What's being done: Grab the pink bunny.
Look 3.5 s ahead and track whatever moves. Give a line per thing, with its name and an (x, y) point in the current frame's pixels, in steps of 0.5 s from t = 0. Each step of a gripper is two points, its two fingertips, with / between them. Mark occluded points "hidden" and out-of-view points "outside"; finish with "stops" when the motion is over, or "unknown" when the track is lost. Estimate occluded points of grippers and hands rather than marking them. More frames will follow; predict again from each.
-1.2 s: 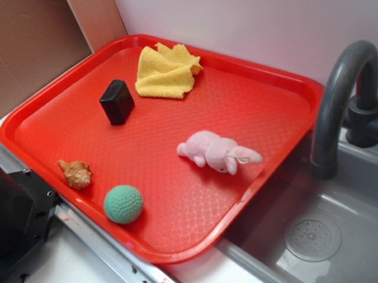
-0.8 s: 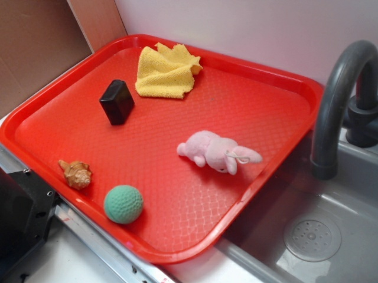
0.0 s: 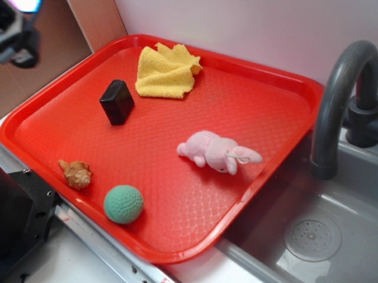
pink plush bunny: (216, 152) (216, 152) (216, 152) (216, 153) (216, 153) (230, 154) (196, 118) (118, 61)
robot's right gripper: (49, 5)/(48, 46) (153, 40)/(127, 78) (194, 70)/(162, 103) (219, 102)/(183, 133) (235, 138)/(199, 166) (243, 149)/(215, 173) (205, 131)/(189, 152) (107, 61)/(107, 81)

